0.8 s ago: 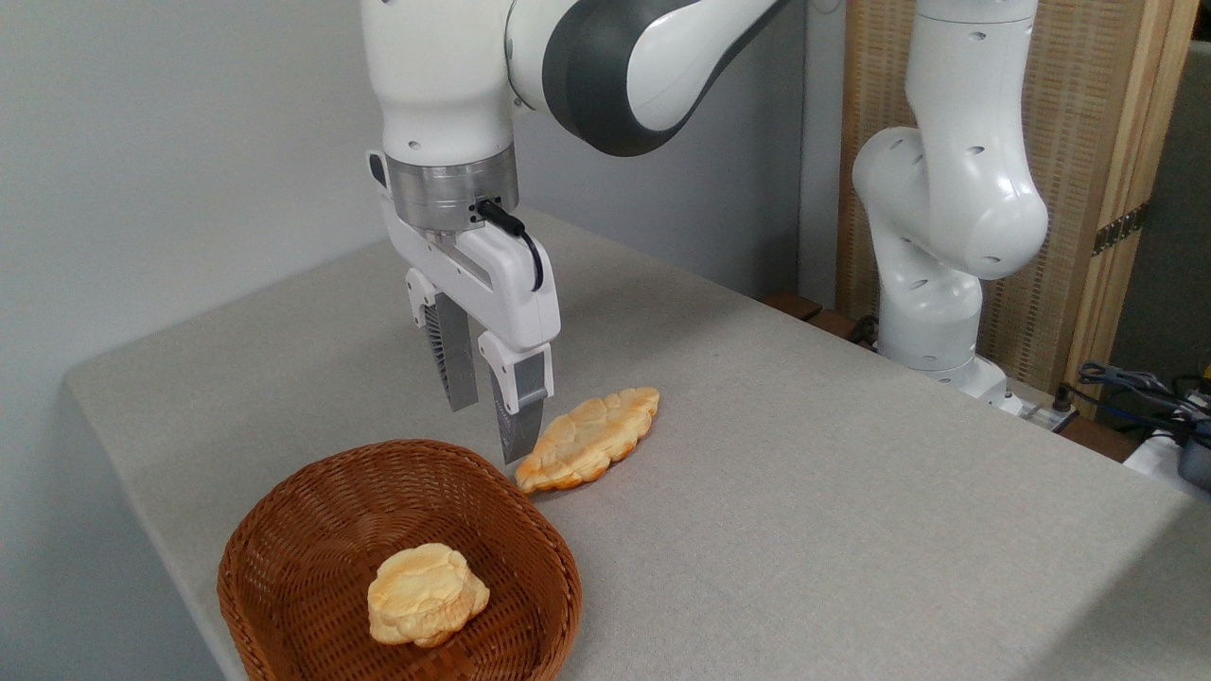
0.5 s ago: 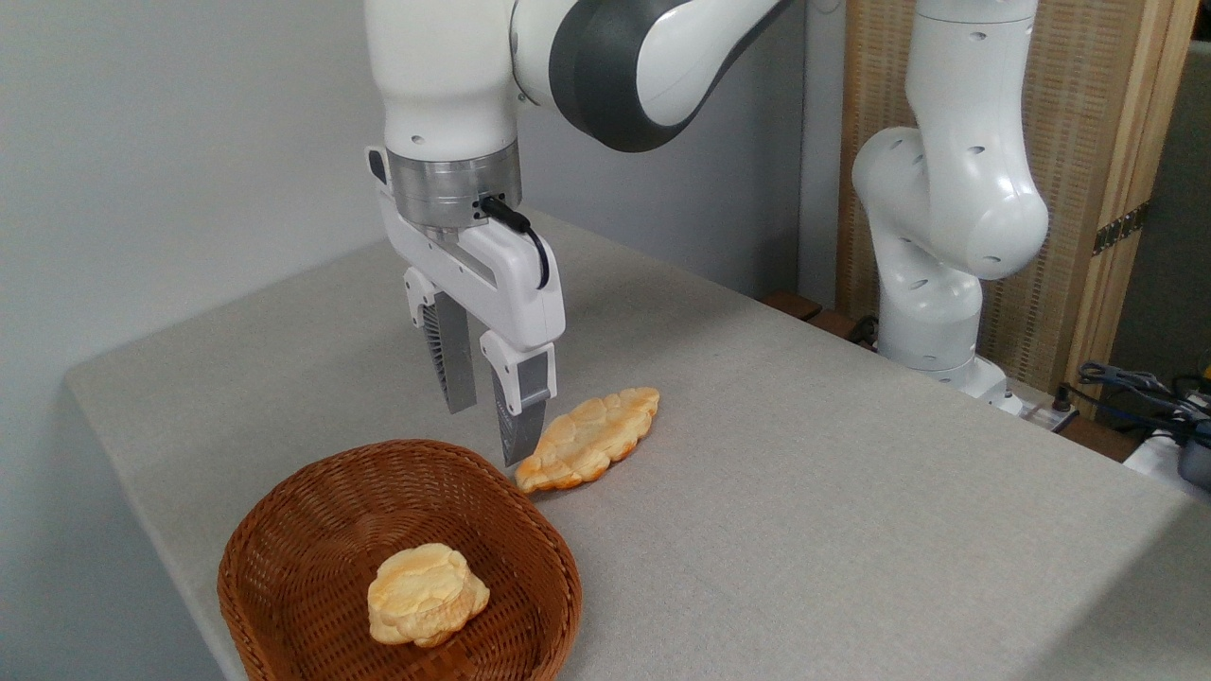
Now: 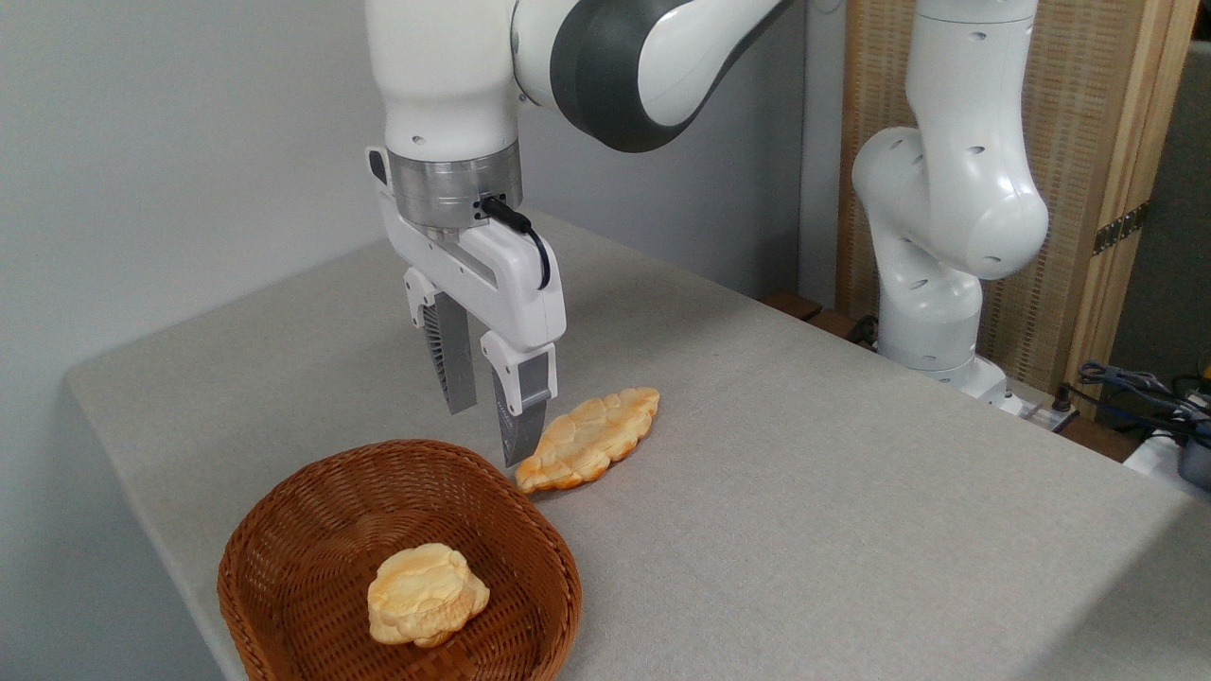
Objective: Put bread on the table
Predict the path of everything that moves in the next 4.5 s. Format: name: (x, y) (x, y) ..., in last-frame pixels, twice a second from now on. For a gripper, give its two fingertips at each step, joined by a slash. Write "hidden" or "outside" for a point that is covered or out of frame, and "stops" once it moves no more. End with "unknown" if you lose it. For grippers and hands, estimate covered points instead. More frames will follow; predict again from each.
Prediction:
round bread bun: (426, 594) (426, 594) (426, 594) (427, 596) (429, 601) (423, 598) (446, 548) (545, 469) (632, 454) (640, 462)
robot gripper: (462, 407)/(518, 460) (414, 429)/(469, 486) (397, 515)/(453, 573) (397, 558)/(451, 617) (403, 566)/(454, 625) (401, 561)/(444, 613) (425, 510)/(463, 556) (519, 434)/(562, 478) (601, 424)/(650, 466) (609, 433)/(660, 475)

